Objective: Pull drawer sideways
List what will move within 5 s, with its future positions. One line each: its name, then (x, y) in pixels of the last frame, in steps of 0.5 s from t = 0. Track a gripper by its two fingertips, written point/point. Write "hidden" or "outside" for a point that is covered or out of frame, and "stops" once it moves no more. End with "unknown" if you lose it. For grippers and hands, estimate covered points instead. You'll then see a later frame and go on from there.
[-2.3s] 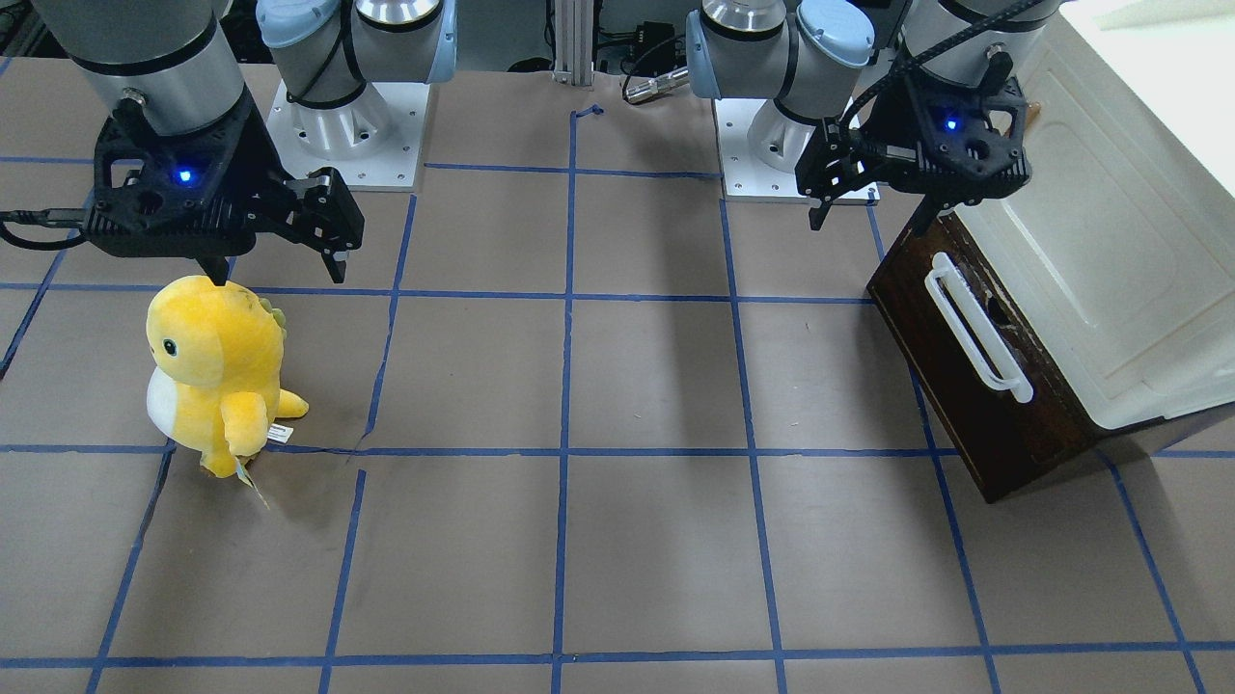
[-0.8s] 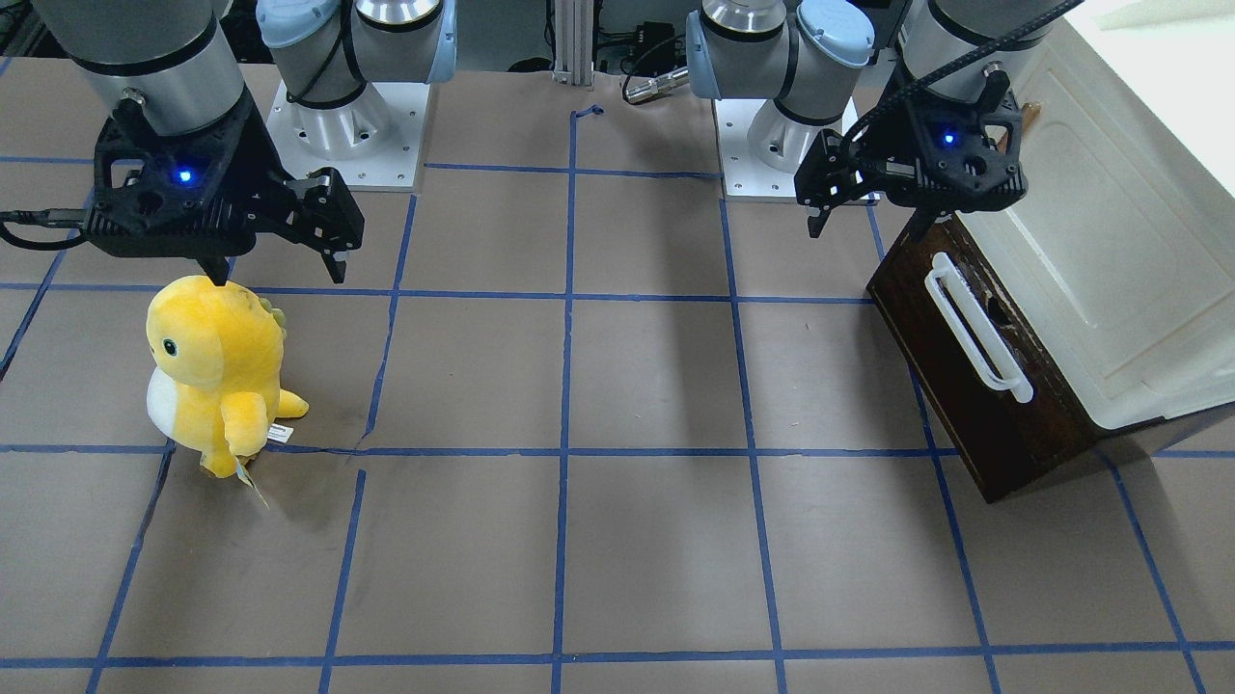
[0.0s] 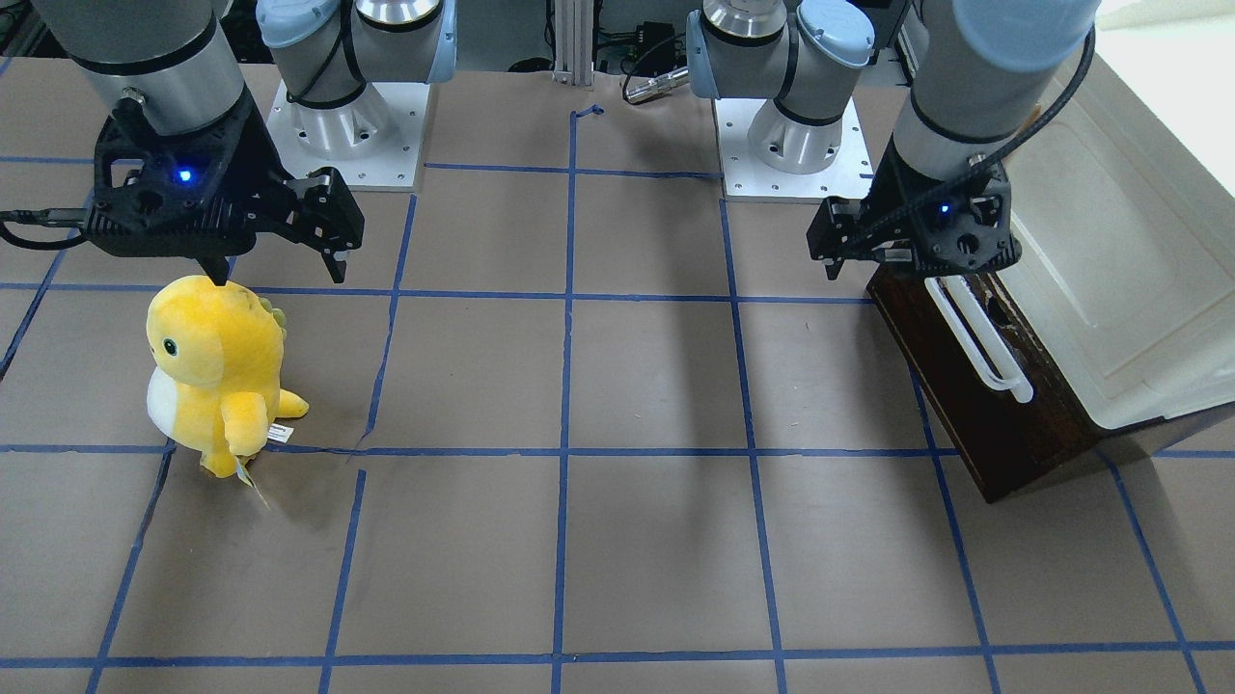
right gripper: (832, 278)/(926, 283) (833, 339)/(928, 320) (865, 349)/(943, 325) (899, 352)/(959, 325) (926, 354)/(975, 325) (944, 351)/(990, 325) (962, 349)/(1005, 324) (965, 348)/(1006, 323) (968, 346)/(1007, 321) (972, 343)/(1006, 318) (976, 340)/(1006, 315)

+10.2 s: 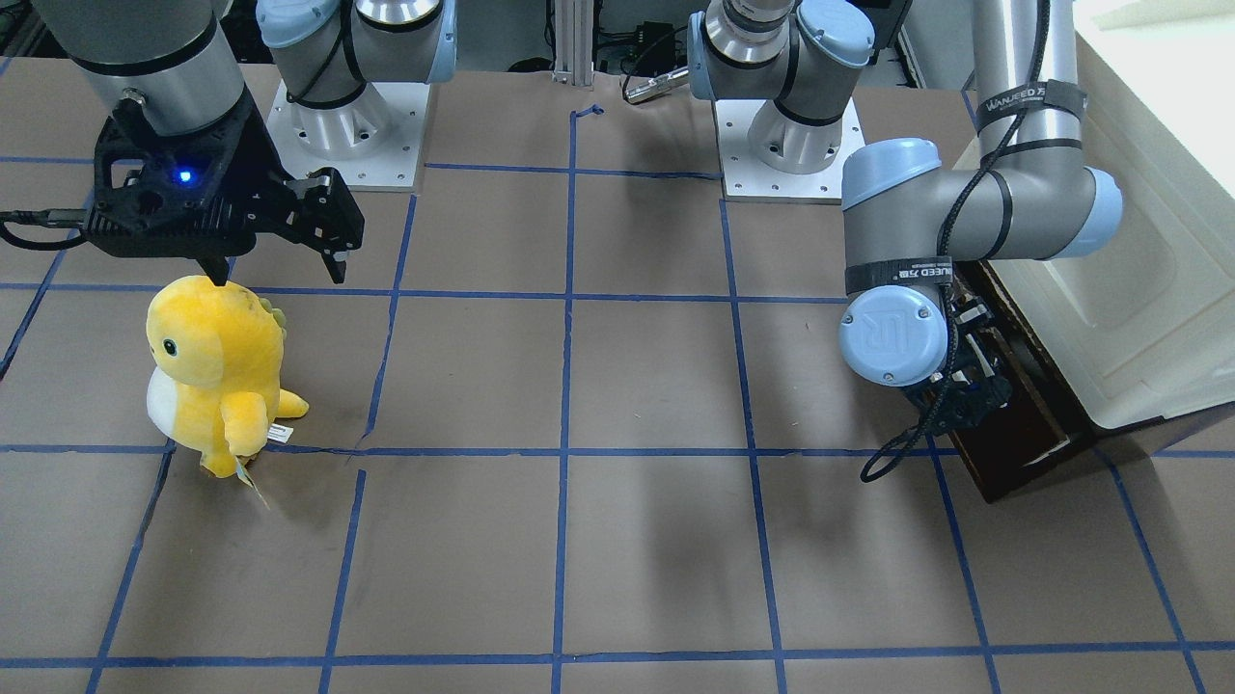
brown drawer with white handle: (1046, 332) (1030, 336) (1015, 339) (1000, 342) (988, 344) (975, 346) (965, 349) stops
right gripper: (967, 334)/(984, 316) (950, 336)/(969, 318) (934, 339)/(954, 319) (919, 342)/(940, 320) (905, 343)/(926, 321) (891, 345)/(912, 322) (879, 346)/(900, 323) (872, 348)/(894, 324) (857, 346)/(893, 320) (814, 338)/(884, 308) (788, 323)/(881, 297)

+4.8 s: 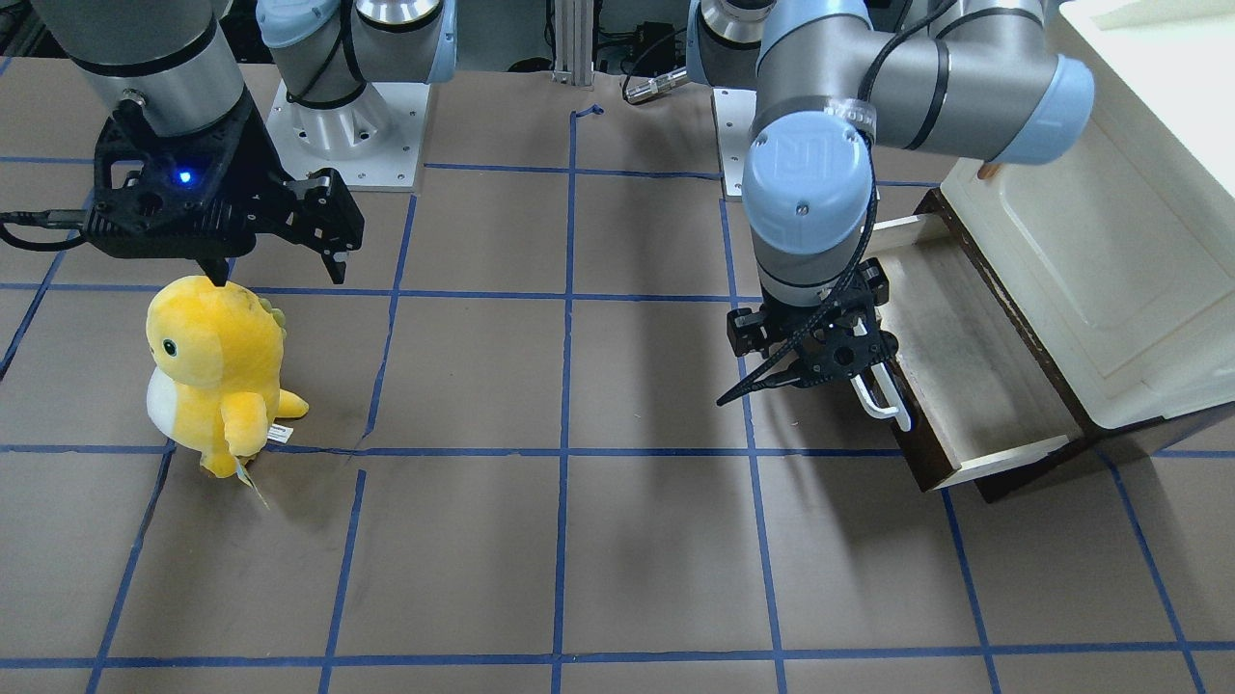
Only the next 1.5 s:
right gripper: (787, 334)/(878, 301) (789, 305)/(885, 291) (793, 276)/(893, 279) (812, 232)/(914, 246)

